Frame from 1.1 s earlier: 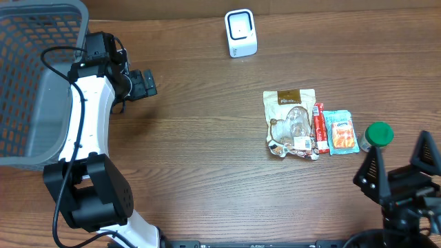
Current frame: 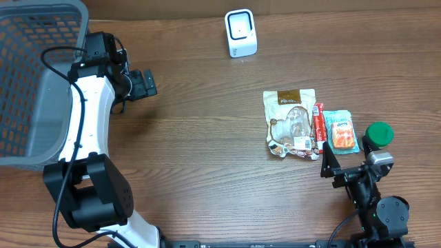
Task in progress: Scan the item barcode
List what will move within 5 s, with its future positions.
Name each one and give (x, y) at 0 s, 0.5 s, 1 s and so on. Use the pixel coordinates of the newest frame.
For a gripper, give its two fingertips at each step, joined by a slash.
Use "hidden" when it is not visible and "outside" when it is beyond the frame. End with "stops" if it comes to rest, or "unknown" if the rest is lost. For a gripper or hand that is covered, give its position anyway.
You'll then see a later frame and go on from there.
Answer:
robot's left gripper: (122, 98)/(153, 88) (122, 98)/(153, 88) (122, 98)/(153, 88) (87, 77)/(128, 65) (58, 126)/(112, 114) (91, 171)/(138, 163) (88, 146)/(145, 152) (106, 136)/(153, 139) (126, 143)/(161, 139) (131, 148)/(165, 144) (131, 148)/(165, 144)

